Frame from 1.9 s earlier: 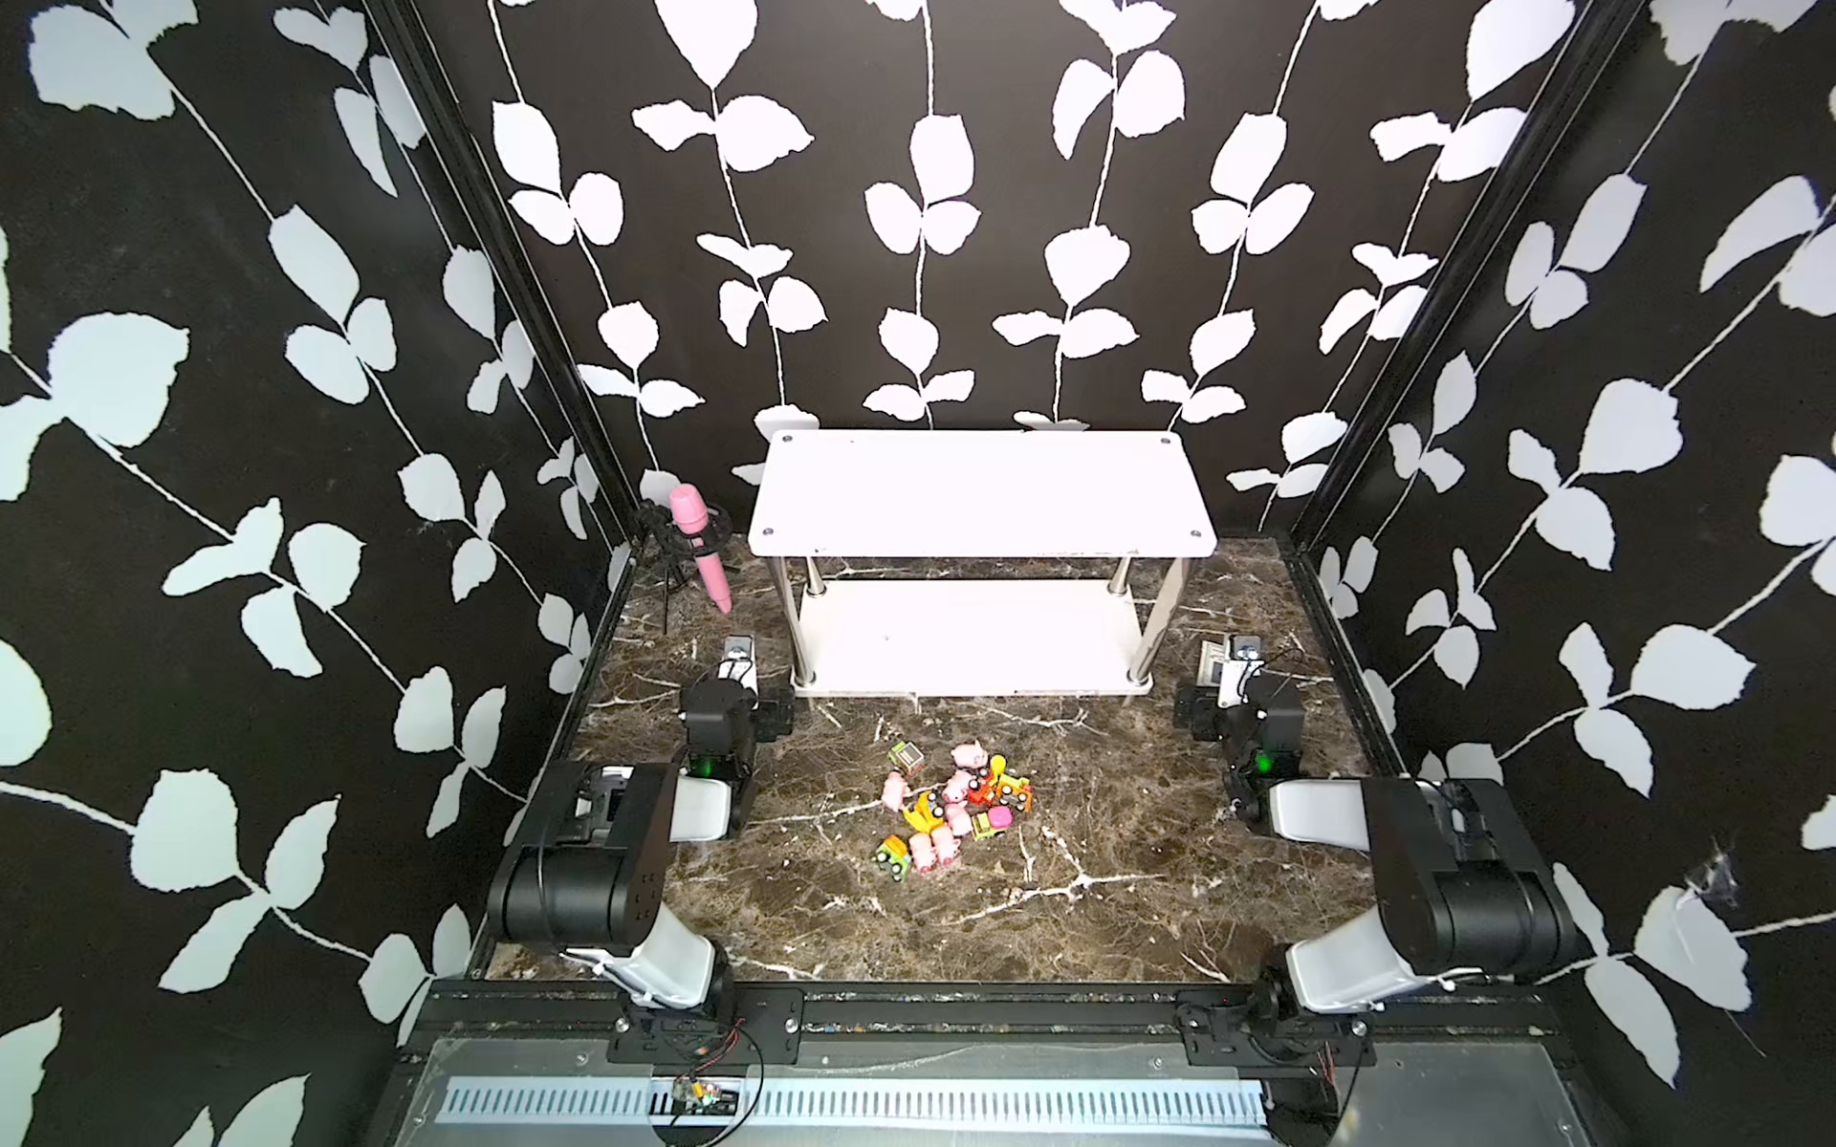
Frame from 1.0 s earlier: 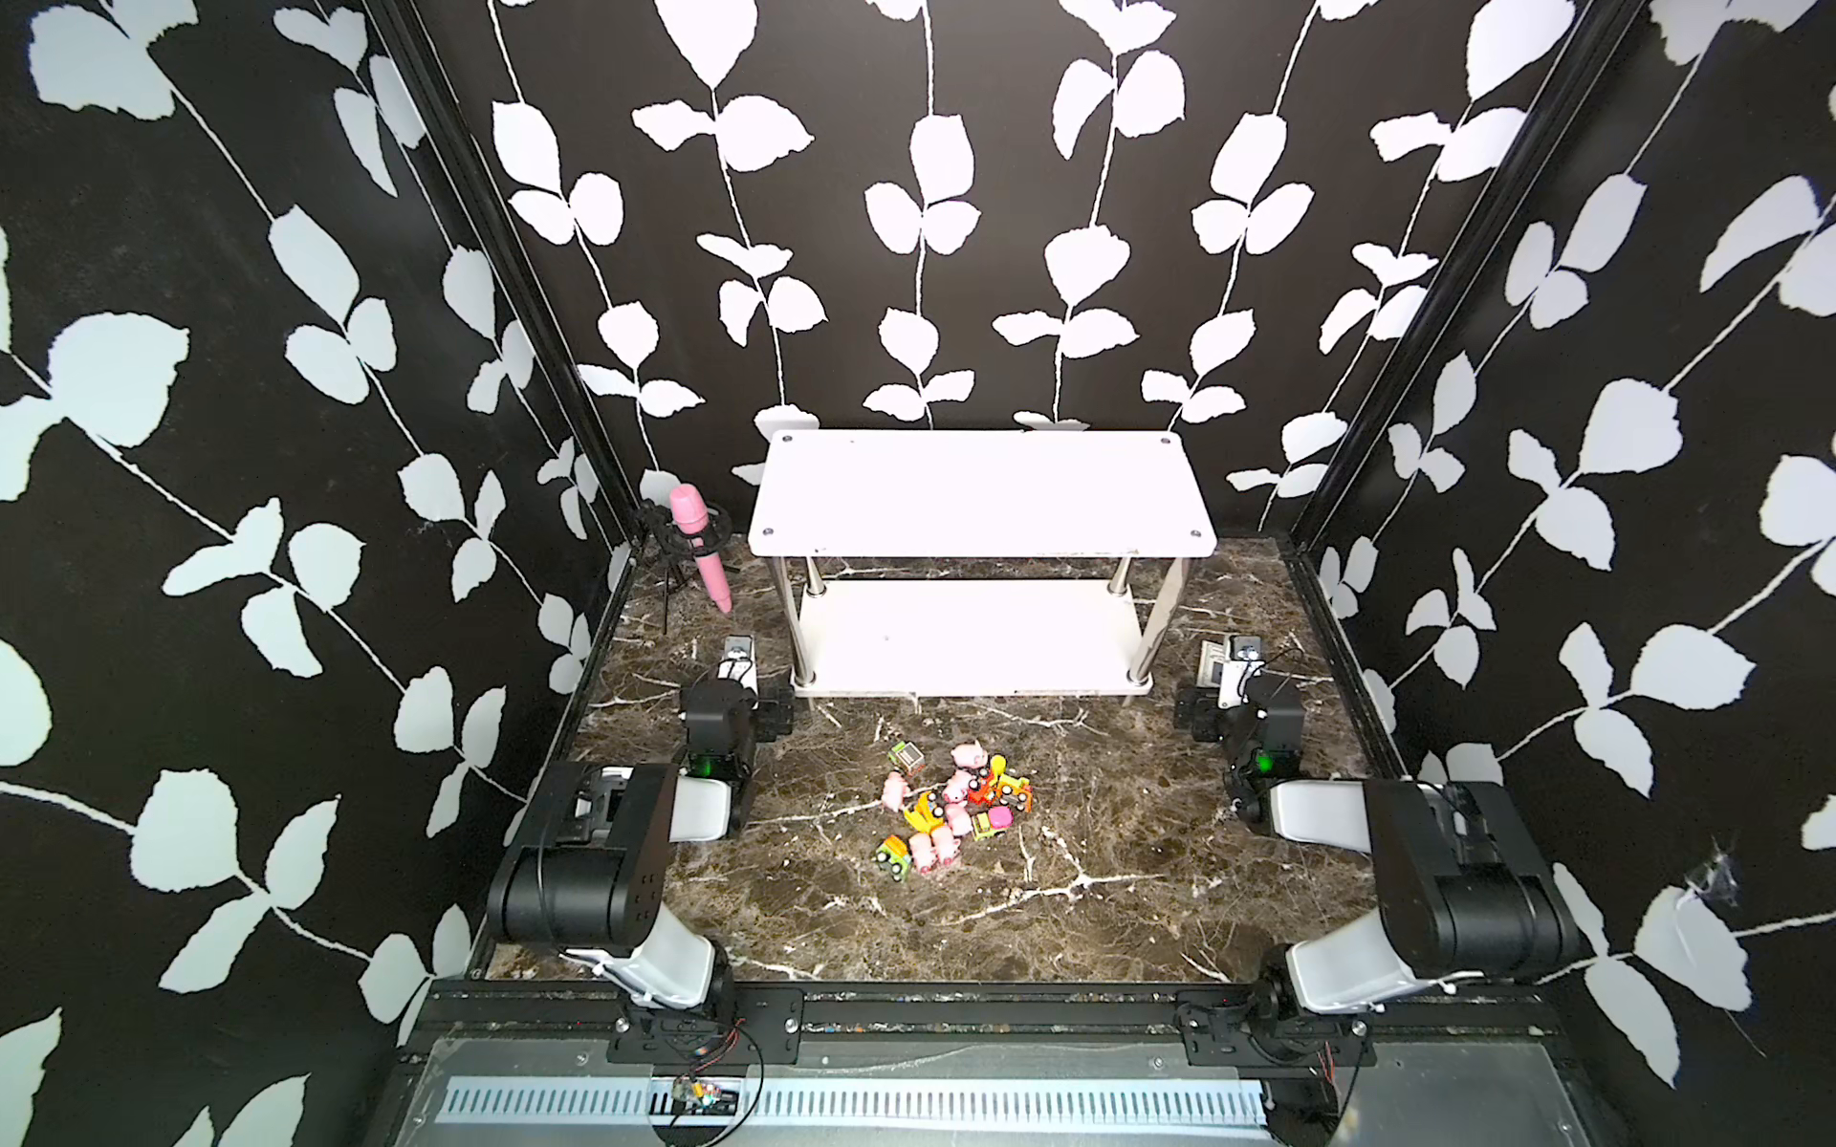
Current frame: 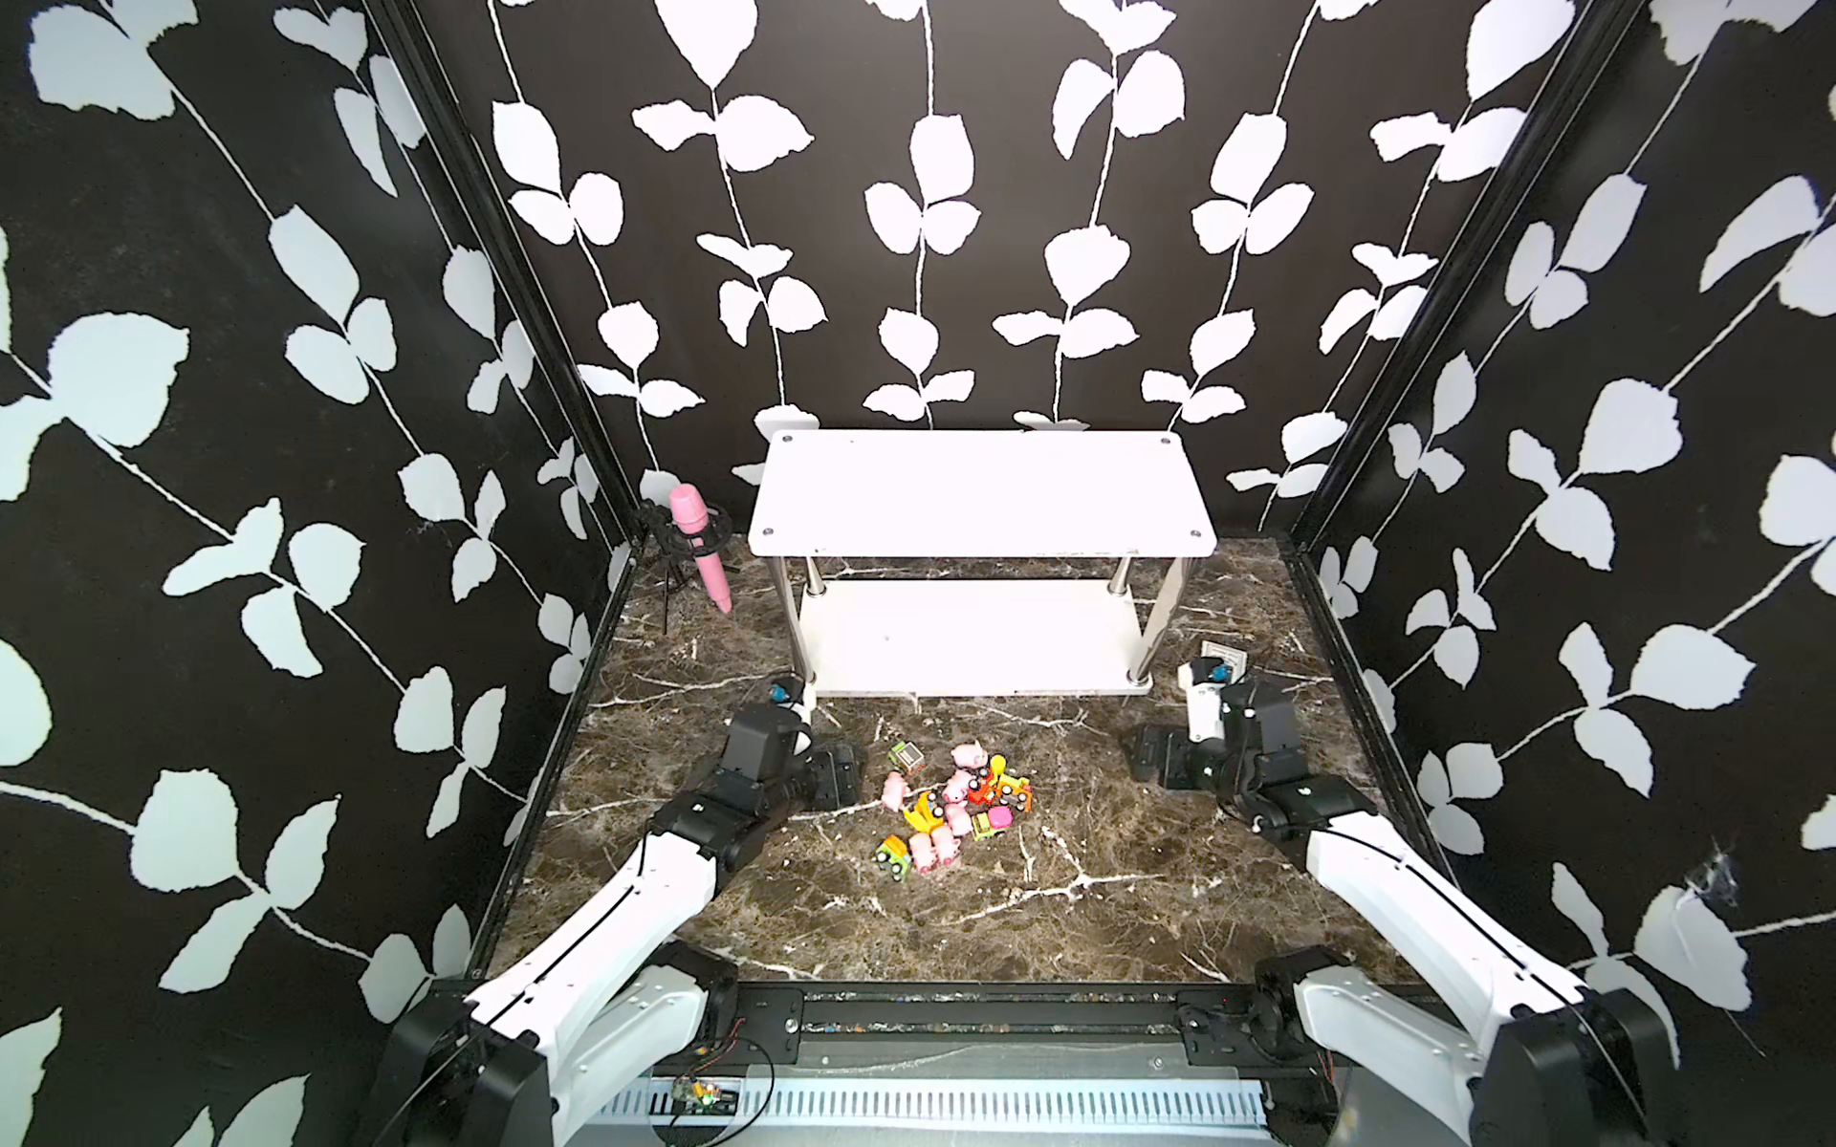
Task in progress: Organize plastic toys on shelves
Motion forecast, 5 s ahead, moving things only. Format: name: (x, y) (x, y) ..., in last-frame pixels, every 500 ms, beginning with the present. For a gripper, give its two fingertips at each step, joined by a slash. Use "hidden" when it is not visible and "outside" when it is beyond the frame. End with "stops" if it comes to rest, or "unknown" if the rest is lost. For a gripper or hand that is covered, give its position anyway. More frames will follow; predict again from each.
robot's left gripper: (815, 764)/(865, 759) (863, 766)/(900, 767) (878, 774)/(896, 775) (842, 786)/(857, 786) (858, 772)/(889, 775) (875, 783)/(892, 784) (859, 781)/(884, 780) (861, 781)/(870, 780) (868, 790)/(876, 789) (866, 804)/(874, 804) (849, 798)/(869, 796)
robot's right gripper: (1119, 737)/(1179, 740) (1075, 779)/(1134, 773) (1068, 790)/(1127, 782) (1063, 785)/(1123, 775) (1028, 797)/(1085, 777) (994, 807)/(1038, 782) (918, 813)/(940, 798) (891, 812)/(896, 809) (893, 807)/(897, 805) (886, 796)/(890, 794) (880, 792)/(886, 789)

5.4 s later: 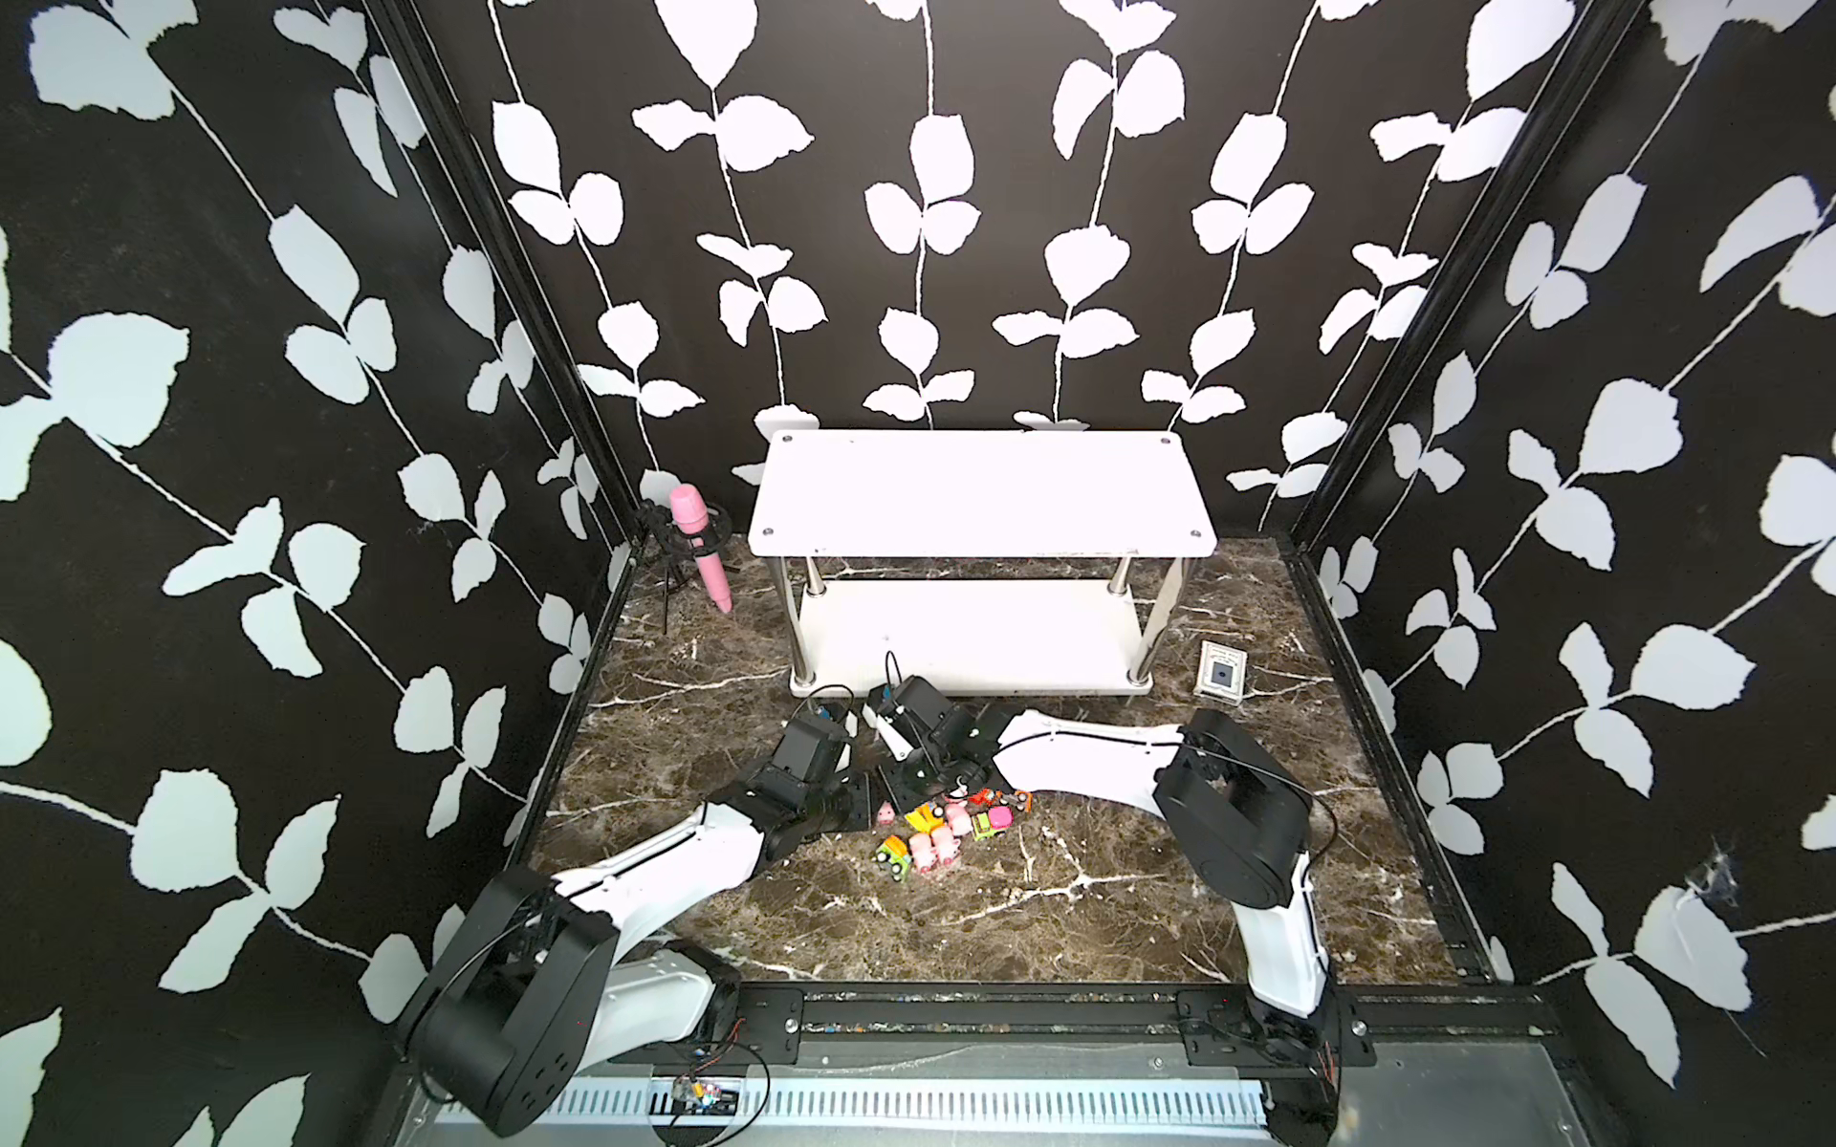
pink toy pig: (884, 814) (886, 812) (872, 786) (869, 705) (860, 624) (841, 552) (838, 522) (827, 521) stops
robot's left gripper: (865, 799)/(885, 797) (880, 796)/(884, 796) (868, 781)/(869, 780) (880, 704)/(880, 704) (852, 611)/(852, 611) (834, 539)/(834, 539) (837, 516)/(837, 516) (820, 511)/(820, 511) (810, 507)/(828, 507) (799, 501)/(833, 501) (779, 503)/(826, 505)
robot's right gripper: (883, 791)/(888, 789) (884, 790)/(889, 788) (907, 769)/(921, 763) (960, 757)/(977, 751) (970, 752)/(986, 746) (970, 753)/(987, 747) (968, 759)/(985, 753) stops

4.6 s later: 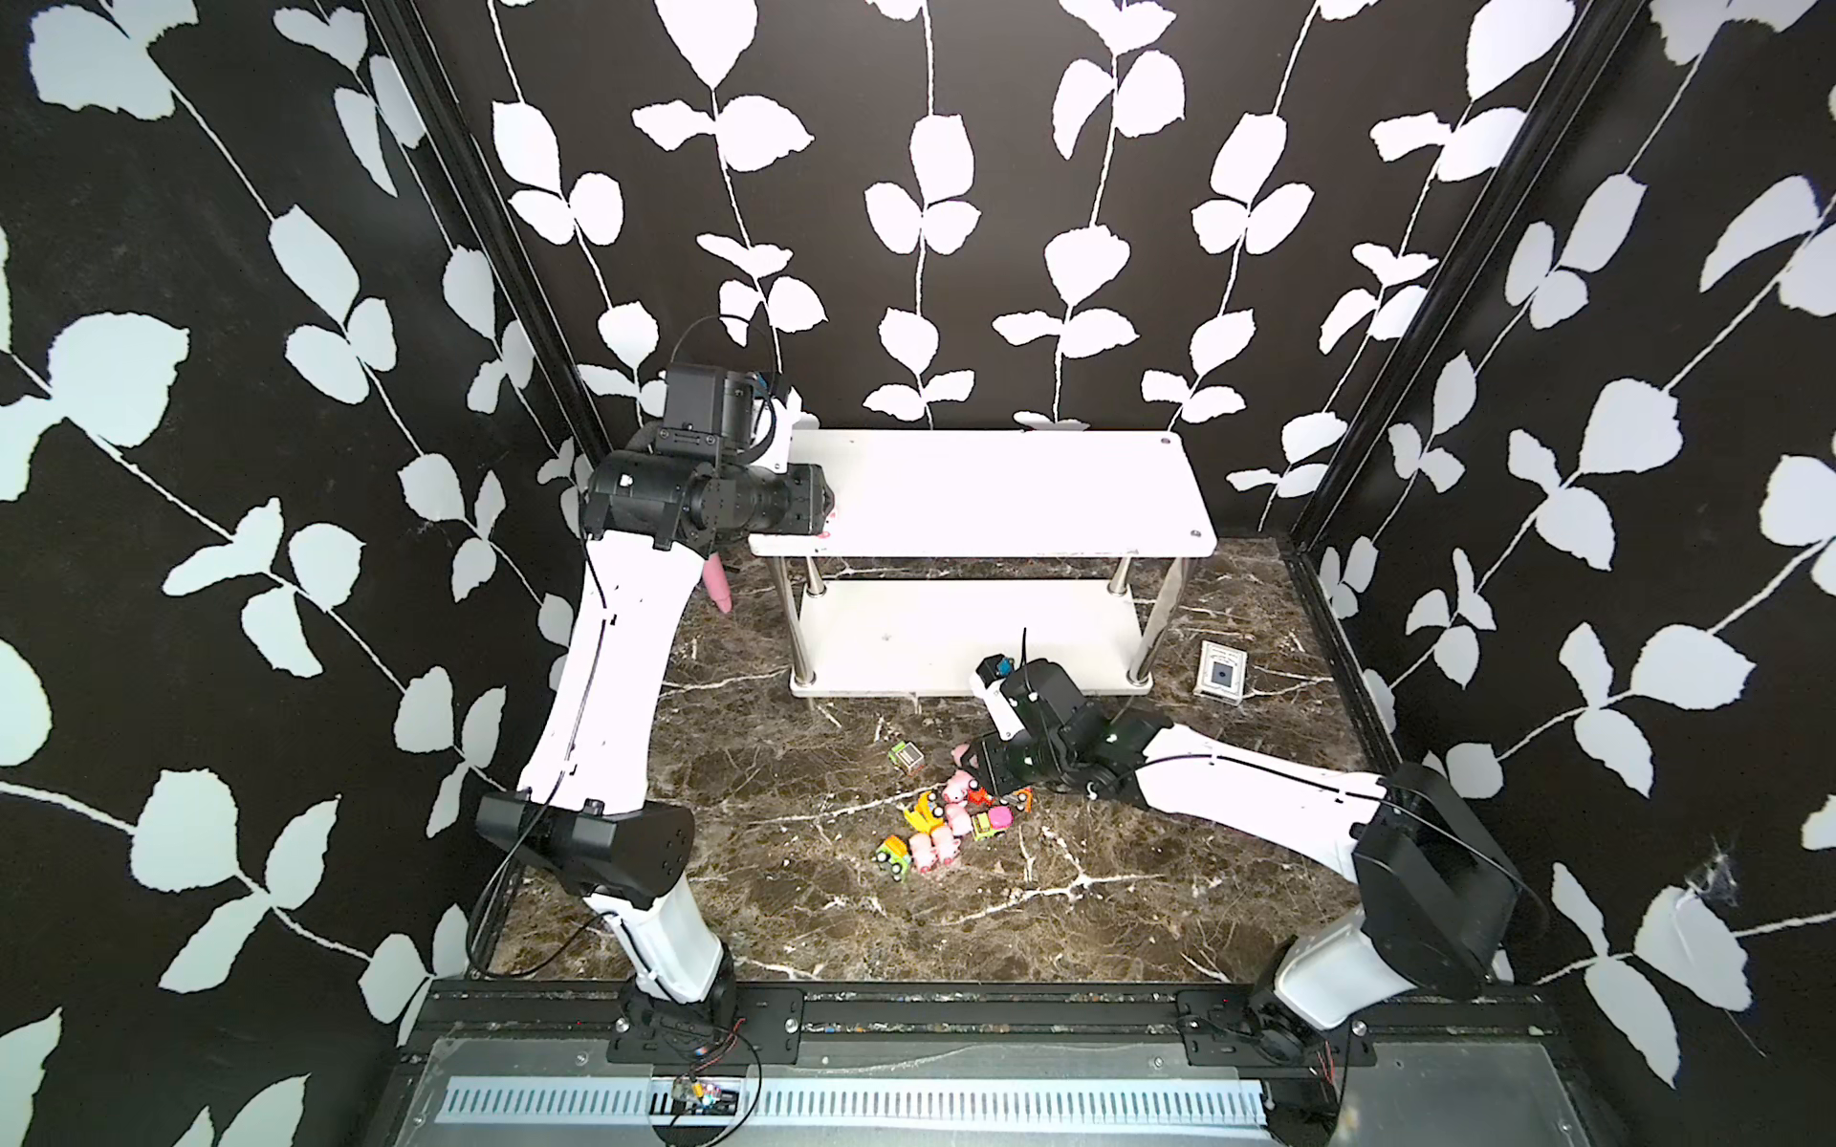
pink toy pig: (921, 852) (921, 852) (921, 852) (921, 852) (924, 855) (926, 855) (929, 852) (898, 810) (886, 799) stops
robot's left gripper: (797, 501)/(833, 502) (771, 511)/(819, 514) (840, 707)/(873, 711) (921, 797)/(939, 799) (922, 831)/(938, 833) (914, 837)/(937, 839) (927, 843)/(927, 843) (898, 795)/(898, 795) (878, 776)/(878, 776) (850, 779)/(882, 781) (870, 790)/(880, 790)
robot's right gripper: (962, 764)/(981, 758) (963, 769)/(983, 762) (952, 807)/(969, 798) (945, 838)/(959, 830) (955, 835)/(967, 829) (957, 834)/(970, 828) (955, 832)/(969, 825) (947, 829)/(960, 823) (918, 818)/(931, 812) (908, 810)/(922, 803) (906, 803)/(918, 798)

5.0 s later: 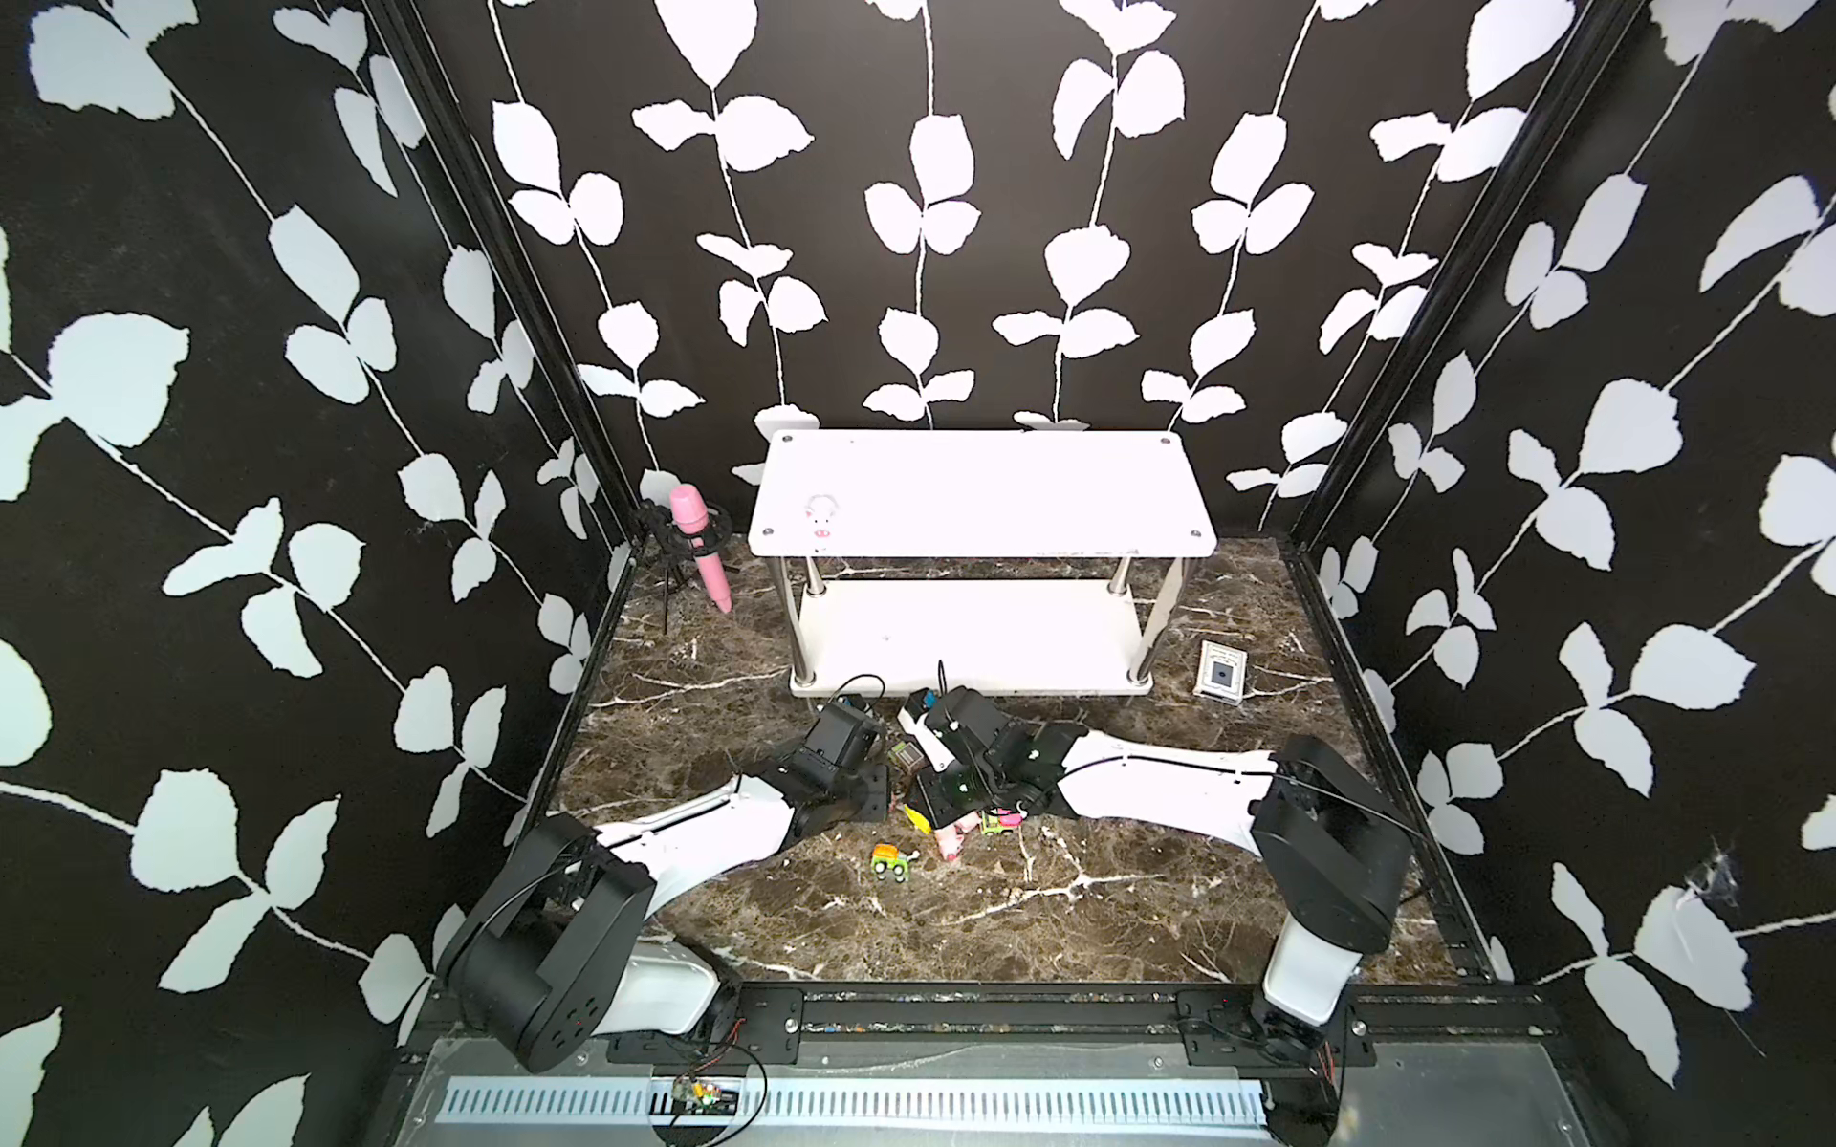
robot's left gripper: (870, 790)/(880, 790) (854, 807)/(862, 807) (830, 821)/(849, 819) (844, 808)/(868, 804) (851, 796)/(871, 792) (864, 793)/(877, 791) (863, 793)/(876, 791) (866, 788)/(880, 786) (867, 796)/(880, 794) (874, 797)/(880, 796) (888, 775)/(889, 775)
robot's right gripper: (906, 803)/(918, 798) (894, 797)/(904, 793) (879, 795)/(886, 791) (881, 797)/(886, 795) (883, 797)/(884, 796) (886, 794)/(886, 794) (883, 794)/(884, 794) (886, 791)/(898, 787) (921, 773)/(935, 770) (926, 773)/(941, 769) (969, 763)/(983, 761)

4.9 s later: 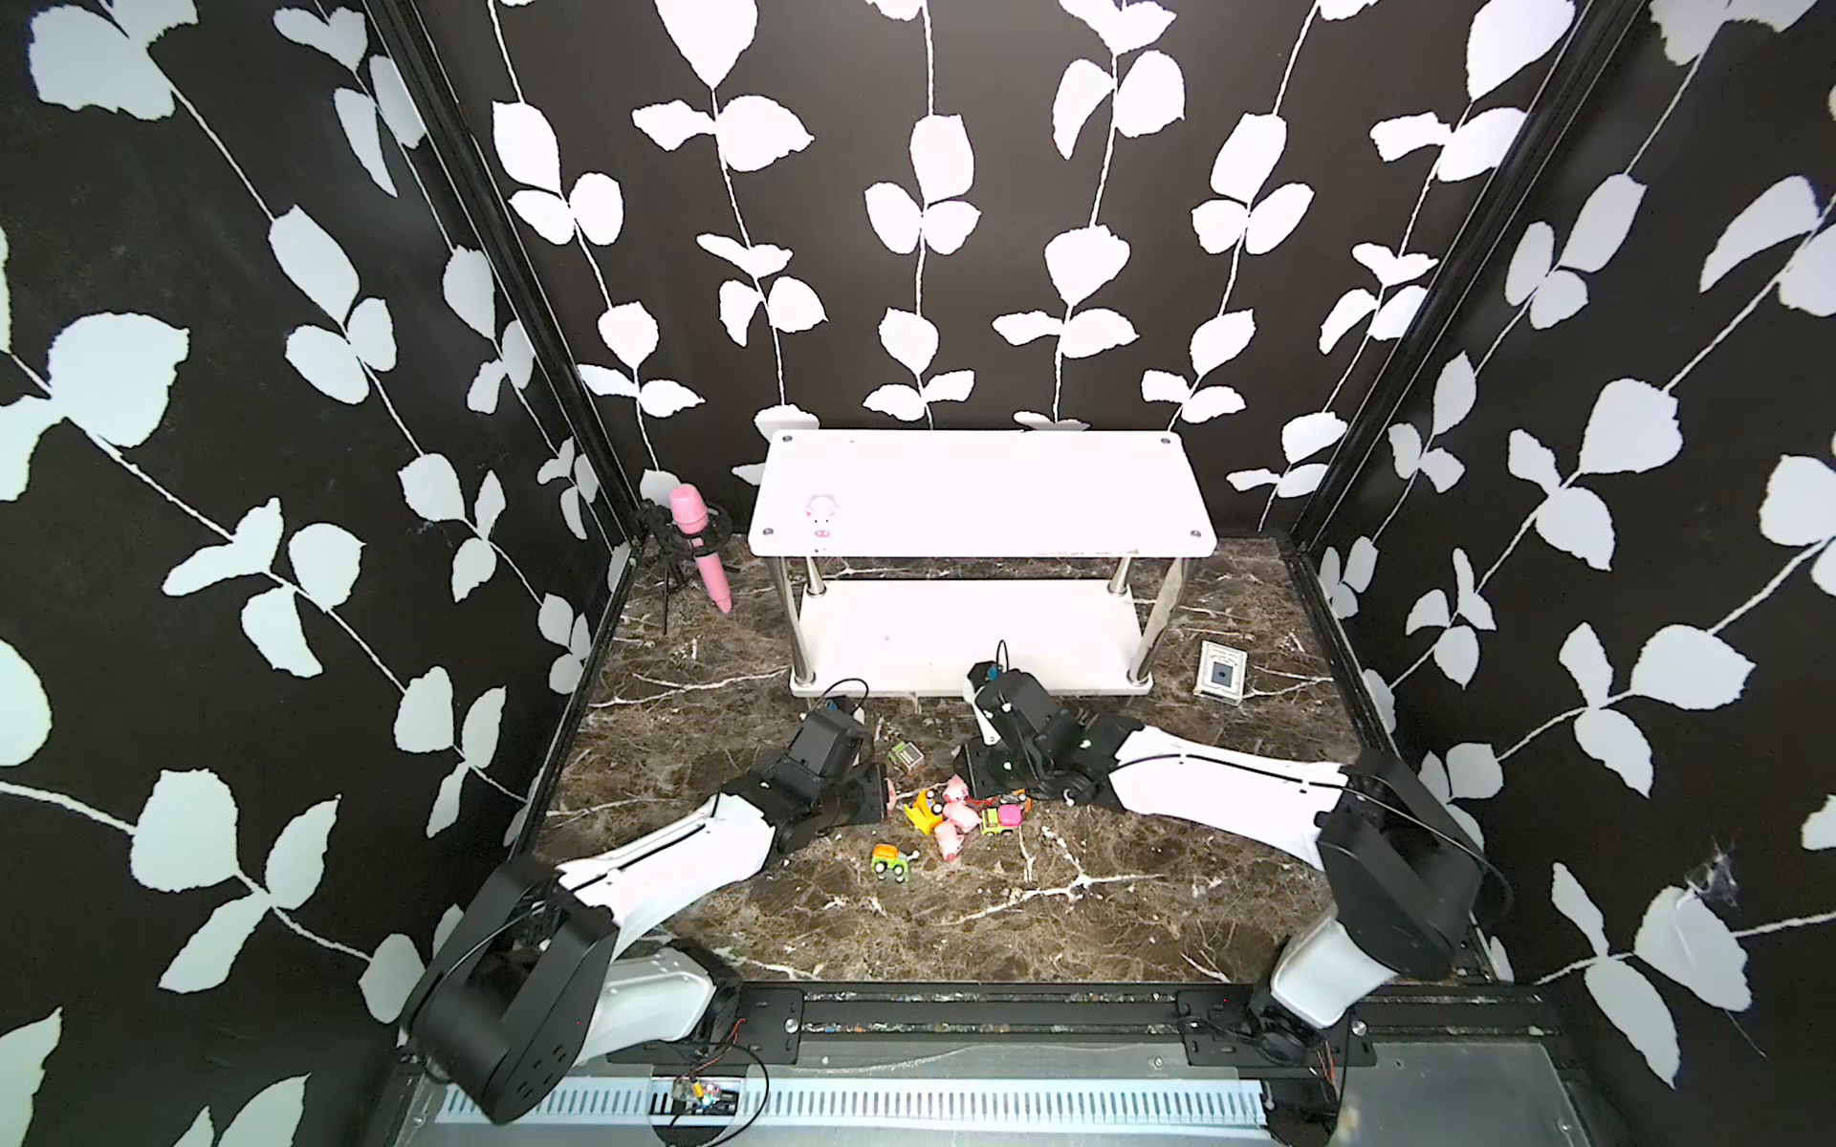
pink toy pig: (884, 794) (914, 700) (915, 609) (896, 551) (882, 532) (874, 526) stops
robot's left gripper: (882, 790)/(883, 790) (919, 704)/(919, 704) (913, 596)/(914, 596) (891, 534)/(891, 534) (872, 515)/(873, 515) (868, 513)/(868, 513) (859, 508)/(873, 509) (855, 495)/(884, 497) (850, 492)/(879, 495) (848, 670)/(871, 672) (908, 793)/(921, 793)
robot's right gripper: (955, 765)/(970, 763) (1011, 751)/(1026, 750) (1019, 751)/(1035, 750) (1020, 751)/(1035, 750) (1017, 757)/(1032, 756) (1013, 765)/(1028, 763) (1012, 765)/(1028, 764) (1011, 766)/(1028, 764) (1003, 775)/(1022, 772) (968, 809)/(984, 803) (944, 838)/(959, 832)

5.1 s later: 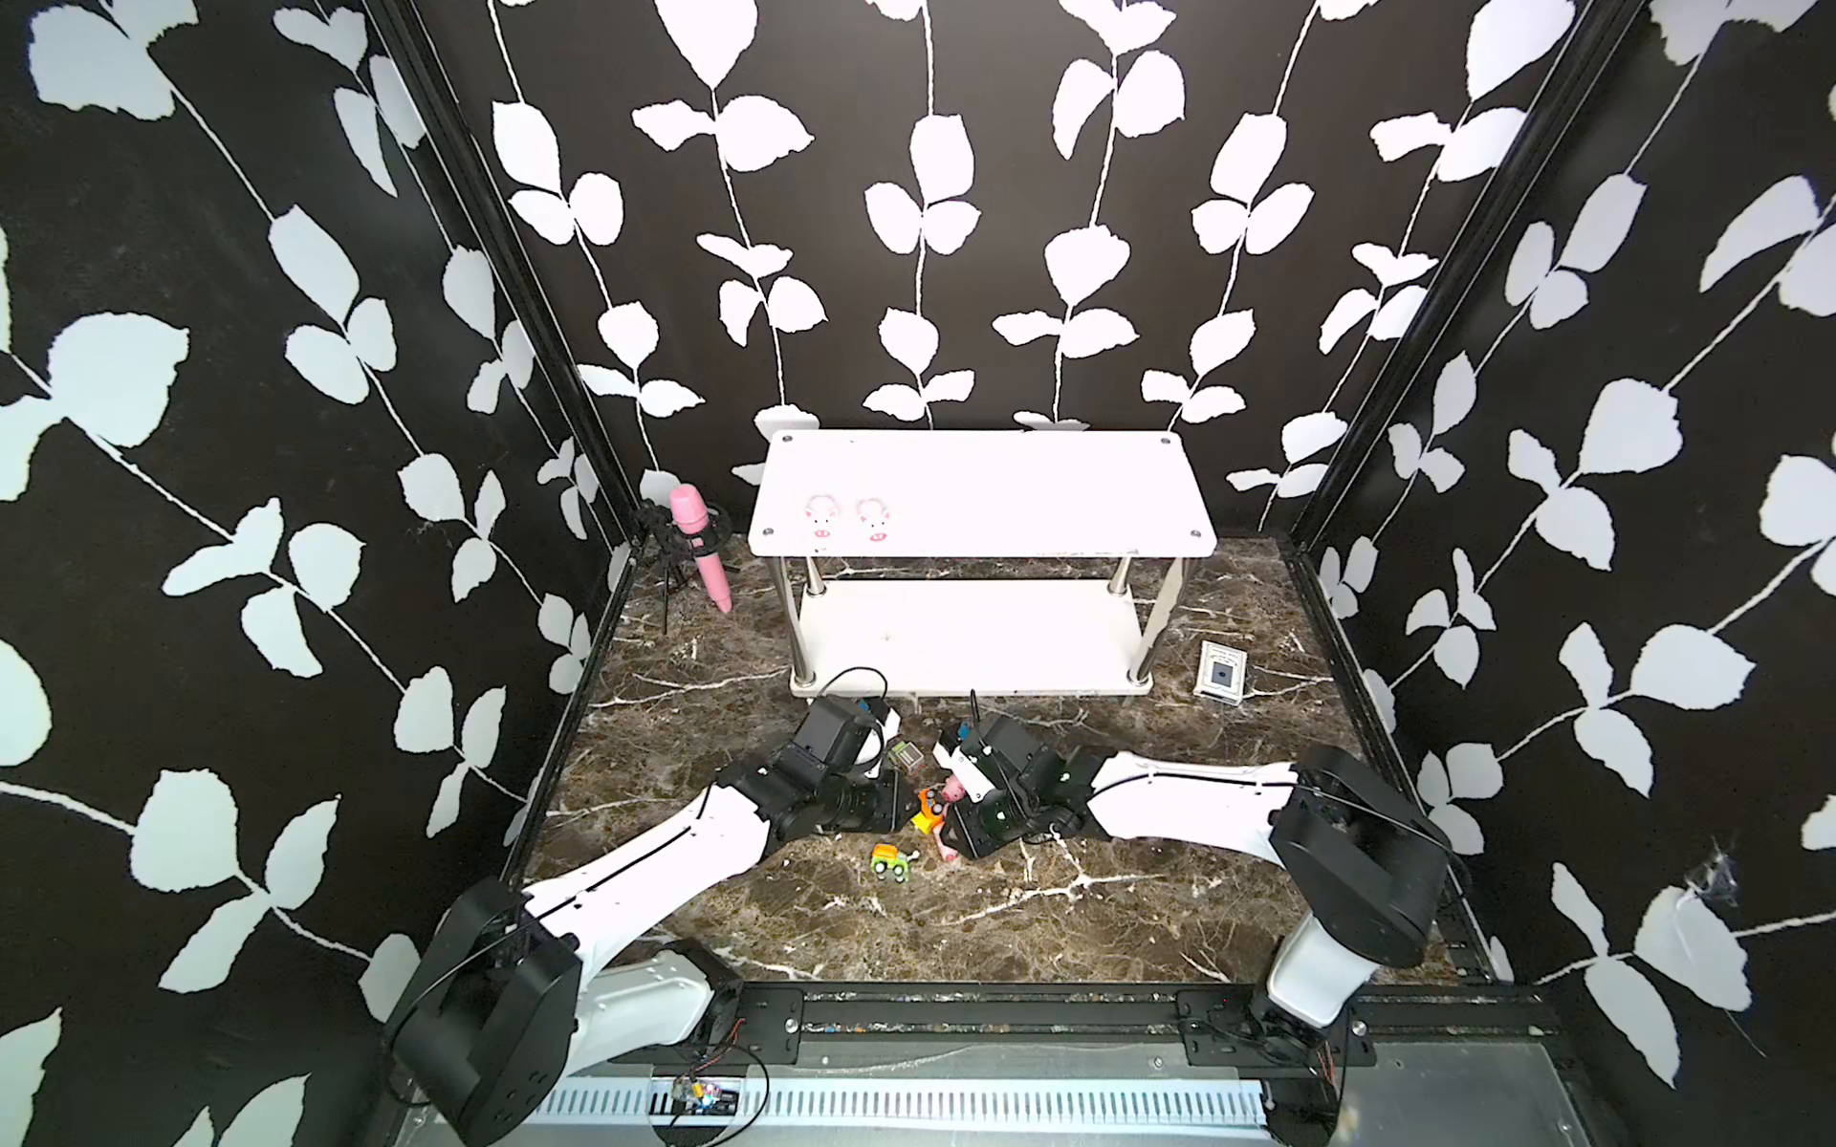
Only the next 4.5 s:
pink toy pig: (950, 843) (941, 843) (927, 852) (924, 852) (924, 852) (925, 852) (928, 841) (953, 721) (952, 637) (945, 563)
robot's left gripper: (907, 806)/(919, 806) (907, 819)/(917, 818) (917, 825)/(923, 824) (909, 825)/(920, 824) (913, 835)/(926, 835) (914, 844)/(928, 844) (923, 839)/(923, 839) (952, 723)/(952, 723) (965, 613)/(966, 613) (950, 544)/(950, 544)
robot's right gripper: (942, 841)/(958, 834) (929, 847)/(945, 840) (919, 845)/(939, 837) (934, 839)/(947, 834) (940, 847)/(946, 845) (939, 848)/(945, 846) (943, 846)/(953, 843) (984, 789)/(997, 787) (997, 786)/(1012, 784) (998, 789)/(1014, 786)

